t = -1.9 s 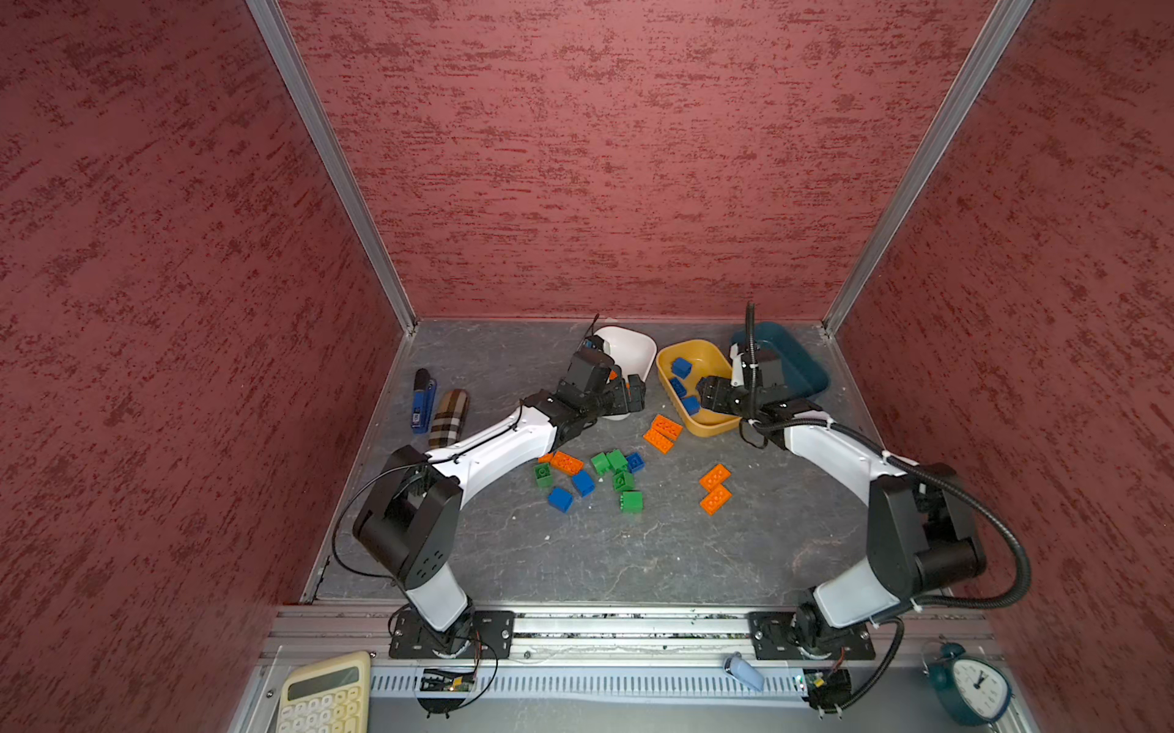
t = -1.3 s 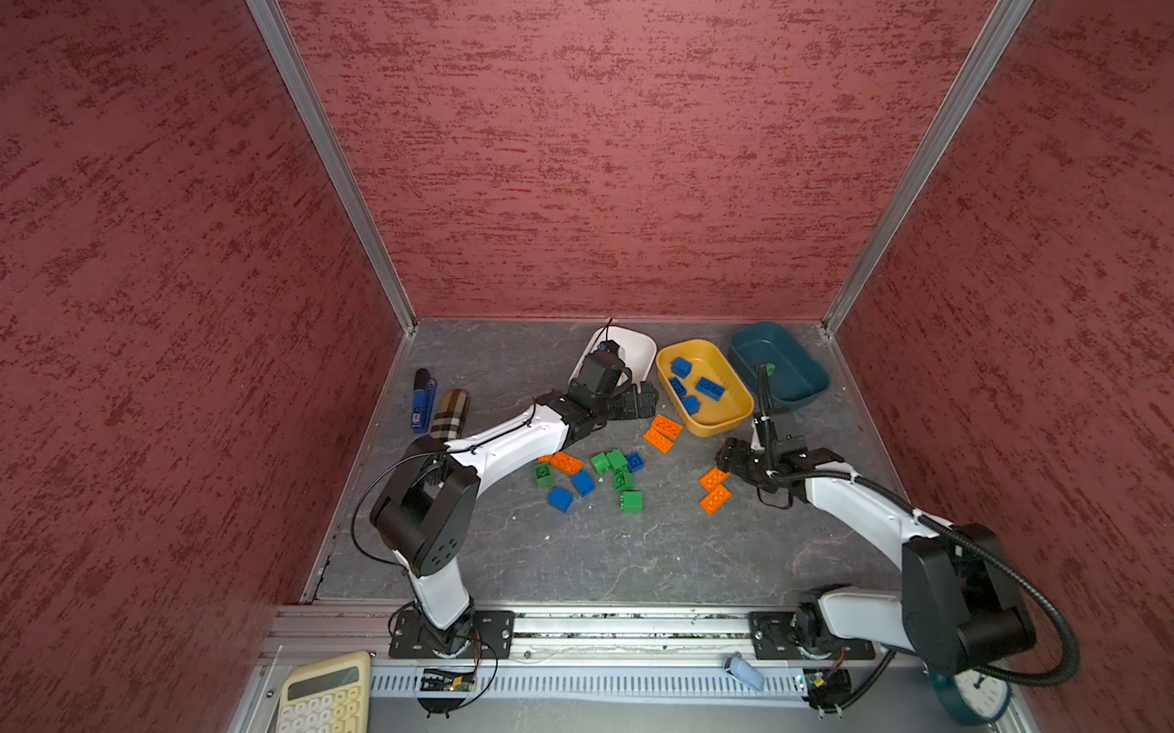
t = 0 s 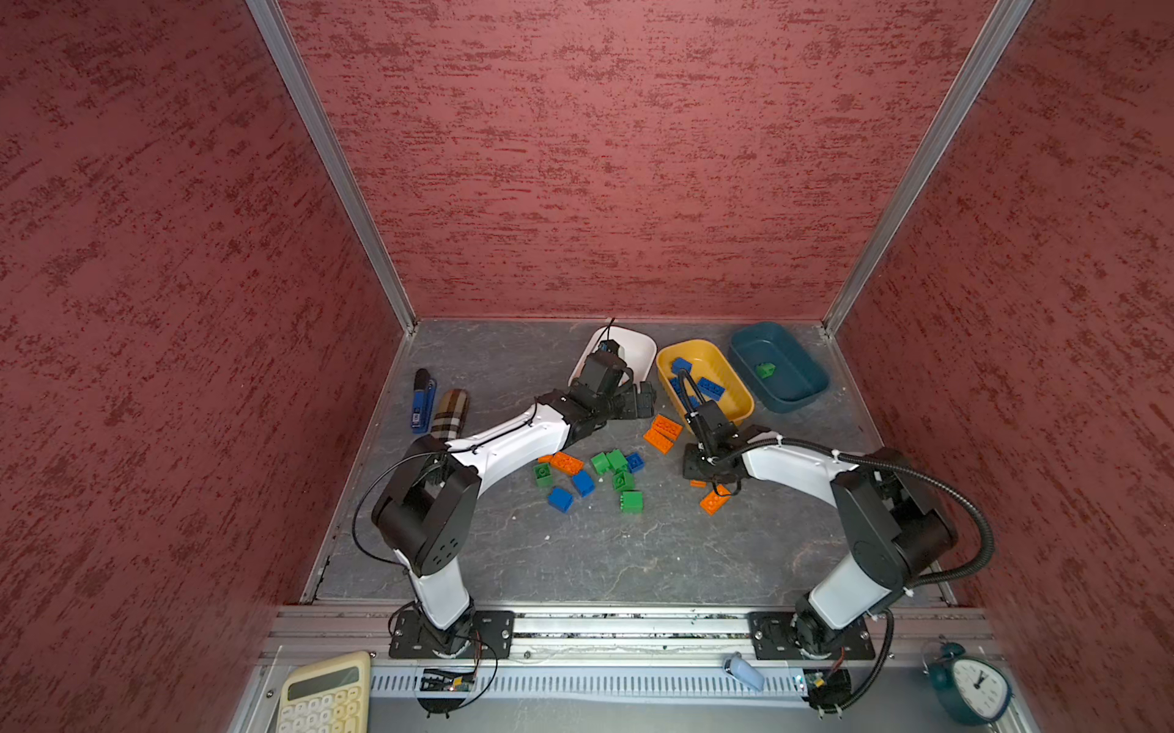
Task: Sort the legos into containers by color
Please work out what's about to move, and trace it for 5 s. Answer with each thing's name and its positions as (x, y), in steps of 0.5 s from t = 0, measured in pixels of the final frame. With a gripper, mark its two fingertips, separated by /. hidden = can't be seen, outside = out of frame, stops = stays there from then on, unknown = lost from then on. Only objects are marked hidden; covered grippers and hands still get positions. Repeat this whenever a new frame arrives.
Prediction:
orange lego brick: (703, 478) (672, 430) (633, 380) (604, 374) stops
robot's left gripper: (614, 396)/(654, 395) (589, 401)/(628, 397) (568, 409)/(609, 403) (563, 425)/(606, 419) (573, 441)/(611, 446) (554, 435)/(597, 432) (541, 469)/(584, 454) (538, 484)/(581, 467) (539, 476)/(583, 458) (529, 452)/(570, 432) (523, 448)/(564, 428)
robot's right gripper: (685, 469)/(705, 472) (675, 446)/(689, 447) (627, 368)/(639, 368) (601, 349)/(625, 347) (622, 369)/(660, 364) (629, 472)/(663, 459) (623, 509)/(658, 501) (620, 506)/(644, 500) (642, 490)/(660, 485) (702, 406)/(720, 409) (756, 362)/(773, 367)

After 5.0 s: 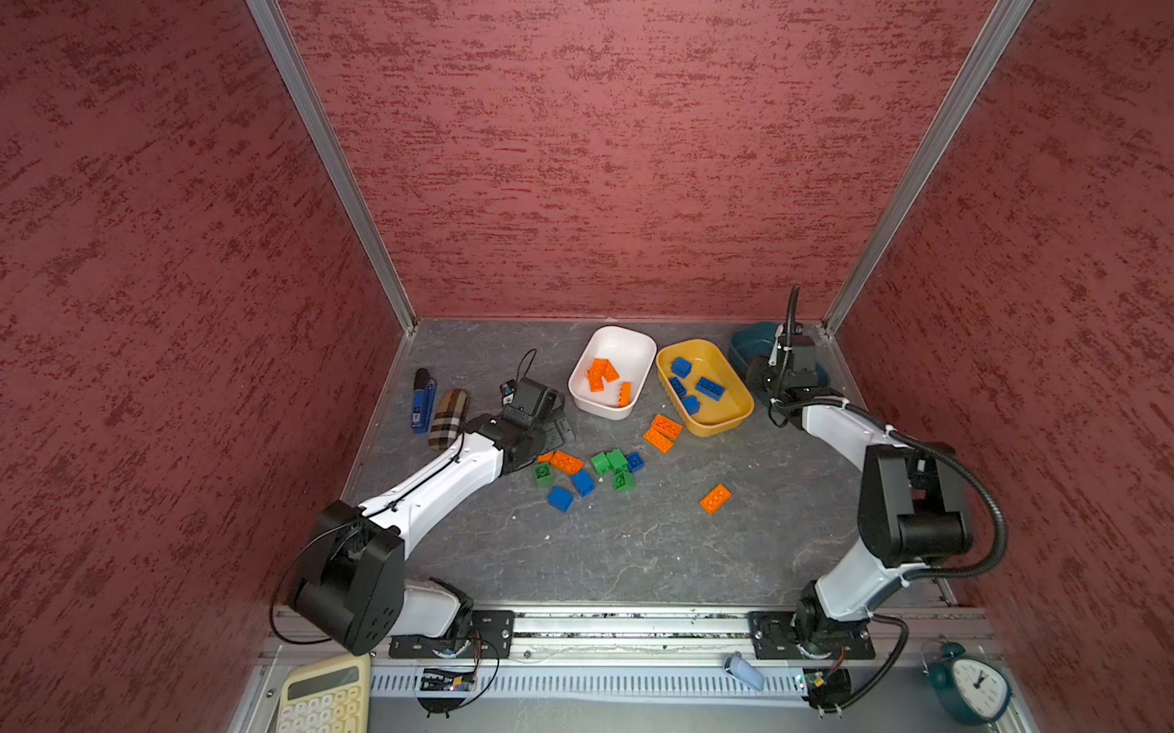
narrow orange lego brick: (547, 454) (547, 454) (546, 454) (545, 453) (548, 446) (575, 414) (602, 381) (622, 360) stops
robot's left gripper: (523, 448)/(564, 428) (524, 453)/(566, 437) (533, 451)/(565, 443) (538, 447)/(560, 444) (542, 443)/(554, 442) (547, 423)/(561, 422) (602, 350)/(615, 349) (621, 339)/(637, 337) (621, 343)/(655, 335) (601, 364)/(642, 357) (583, 419)/(625, 424)
robot's right gripper: (754, 363)/(772, 368) (765, 357)/(794, 367) (762, 353)/(801, 371) (743, 350)/(779, 367) (710, 352)/(745, 360) (675, 387)/(710, 380) (690, 380)/(729, 374) (701, 379)/(742, 376) (708, 389)/(748, 389) (693, 399)/(729, 401) (699, 394)/(737, 399)

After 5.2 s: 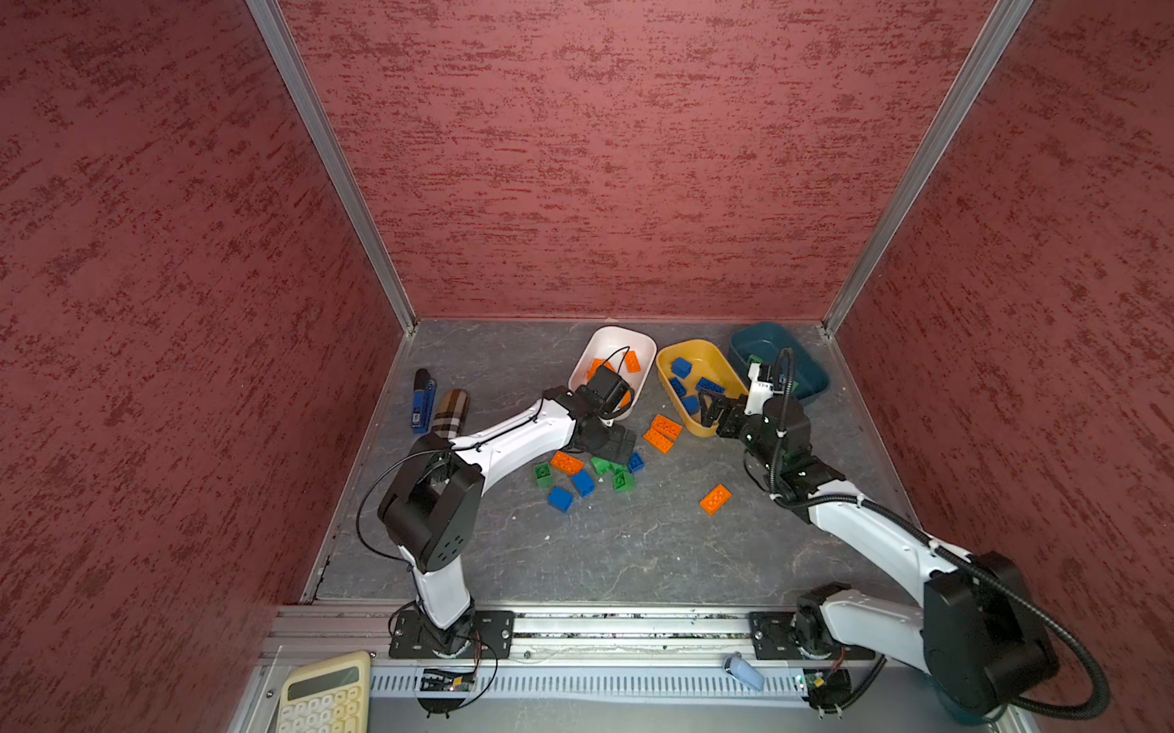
orange lego brick: (567, 464) (566, 464) (565, 464) (562, 463) (552, 463) (554, 463) (564, 459) (581, 432) (606, 388) (626, 371) (629, 369)
robot's left gripper: (585, 440)/(627, 453) (578, 461)/(605, 462) (588, 463)/(614, 460) (584, 462)/(619, 456) (547, 462)/(590, 451) (538, 468)/(576, 452) (561, 454)/(581, 446) (567, 448)/(580, 443) (604, 369)/(617, 365) (616, 359)/(630, 354) (607, 366)/(636, 354)
robot's right gripper: (701, 392)/(739, 397) (697, 396)/(735, 403) (661, 405)/(696, 402) (658, 411)/(693, 410) (658, 412)/(694, 410) (658, 412)/(694, 410) (660, 412)/(696, 411) (654, 418)/(689, 414) (650, 424)/(685, 419) (652, 428)/(689, 424) (637, 449)/(667, 441)

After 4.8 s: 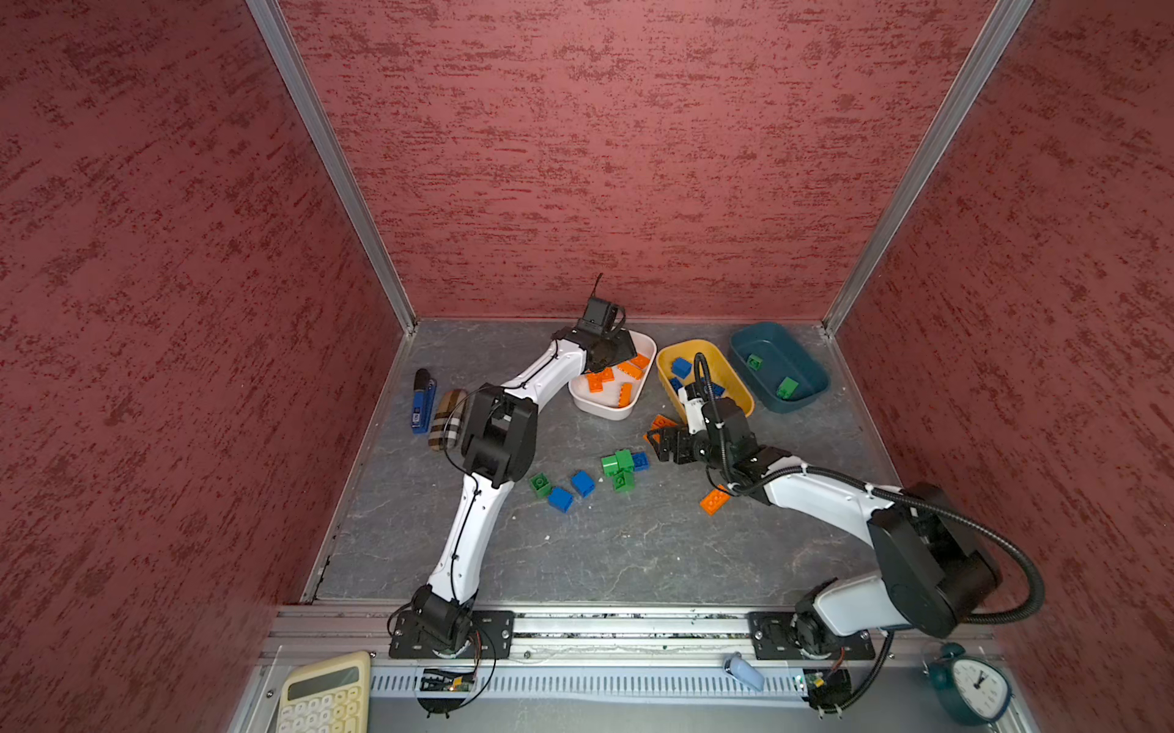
green lego brick: (622, 458) hidden hidden hidden hidden (637, 449) (714, 394) hidden hidden (776, 357) (776, 357)
robot's left gripper: (612, 358)/(635, 348) (596, 358)/(630, 342) (568, 384)/(602, 365) (568, 382)/(601, 363) (566, 382)/(600, 363) (561, 390)/(596, 370) (584, 392)/(624, 383) (594, 385)/(635, 384) (585, 384)/(626, 382) (574, 383)/(615, 378) (564, 385)/(603, 373)
robot's right gripper: (648, 435)/(682, 430) (620, 449)/(641, 442) (616, 459)/(633, 452) (615, 455)/(633, 447) (618, 473)/(634, 464) (628, 470)/(640, 463) (718, 400)/(732, 401) (771, 375)/(784, 379) (772, 356)/(793, 364) (748, 367)/(775, 376) (649, 454)/(670, 444)

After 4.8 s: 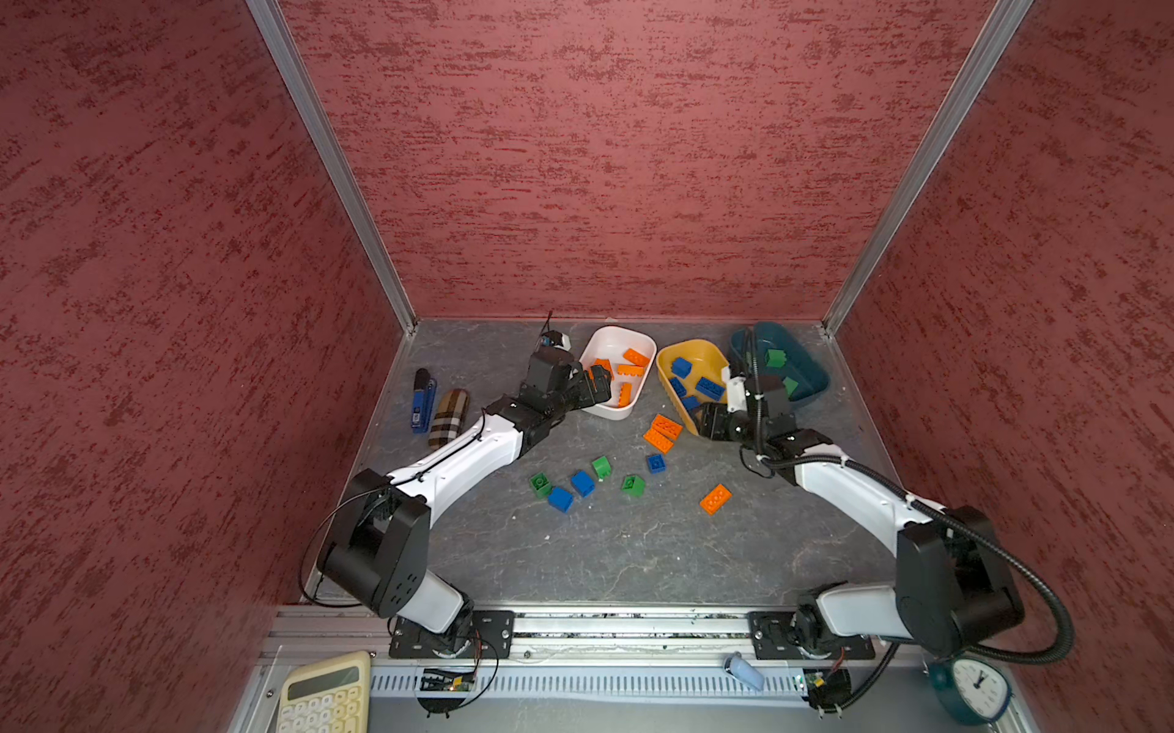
green lego brick: (633, 486) (633, 486) (633, 486) (635, 487) (698, 436) (765, 387) (780, 368) (761, 365) (761, 365) (761, 365) hidden
robot's left gripper: (569, 384)/(609, 375) (562, 388)/(600, 374) (556, 394)/(594, 379) (557, 395)/(595, 380) (575, 391)/(615, 381) (600, 389)/(642, 389) (633, 418)/(672, 433) (641, 428)/(679, 448) (653, 415)/(686, 435) (657, 421)/(680, 436) (652, 401)/(678, 415)
robot's right gripper: (689, 412)/(714, 414) (626, 496)/(642, 475) (625, 498)/(634, 479) (630, 496)/(636, 483) (676, 436)/(686, 427) (755, 388)/(768, 390) (779, 360)/(790, 365) (776, 351)/(801, 365) (785, 346)/(820, 366) (781, 347)/(816, 367) (741, 355)/(776, 369)

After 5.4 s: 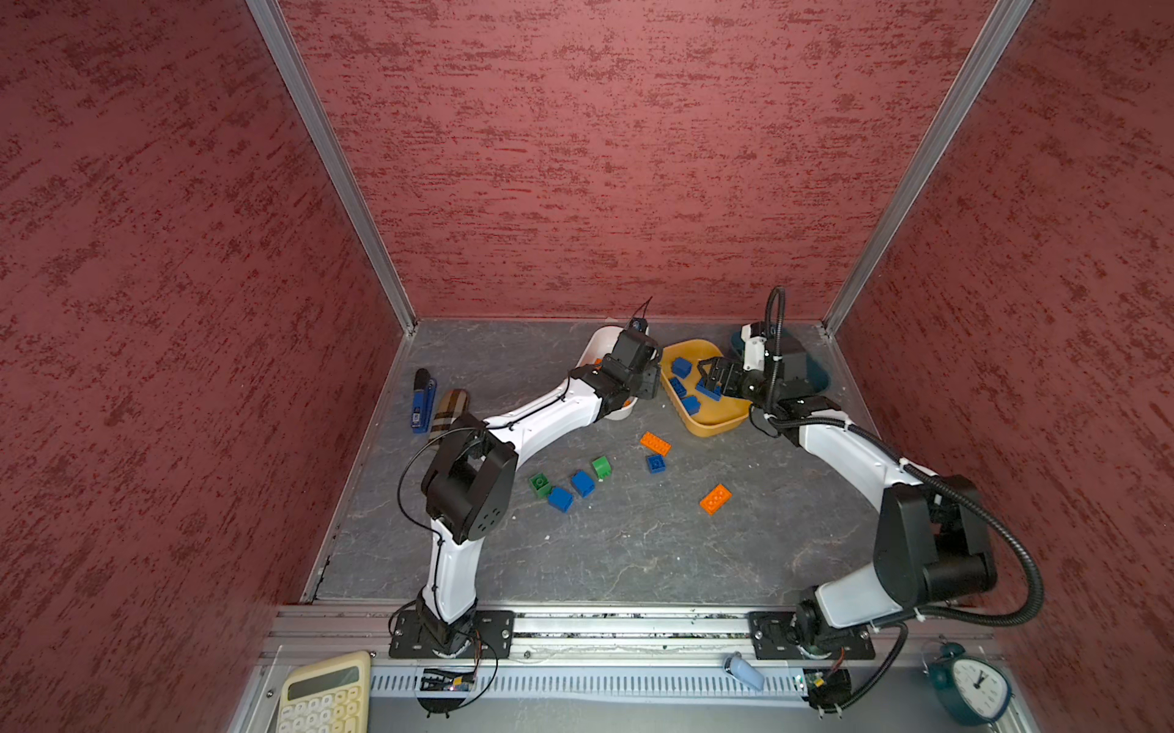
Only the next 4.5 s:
green lego brick: (602, 467) (602, 467) (602, 467) (602, 467) hidden hidden (660, 429) hidden hidden (781, 372)
robot's left gripper: (626, 367)/(654, 373) (592, 366)/(618, 364) (593, 370)/(630, 365) (569, 367)/(609, 356) (540, 385)/(579, 370) (539, 386)/(578, 370) (546, 386)/(585, 371) (569, 380)/(609, 371) (623, 383)/(663, 389) (639, 417)/(678, 430)
robot's right gripper: (700, 364)/(736, 371) (676, 376)/(712, 379) (655, 397)/(692, 394) (605, 454)/(636, 430) (593, 473)/(614, 456) (596, 471)/(609, 462) (630, 450)/(643, 443) (702, 401)/(716, 401) (773, 379)/(786, 384) (782, 361)/(795, 366)

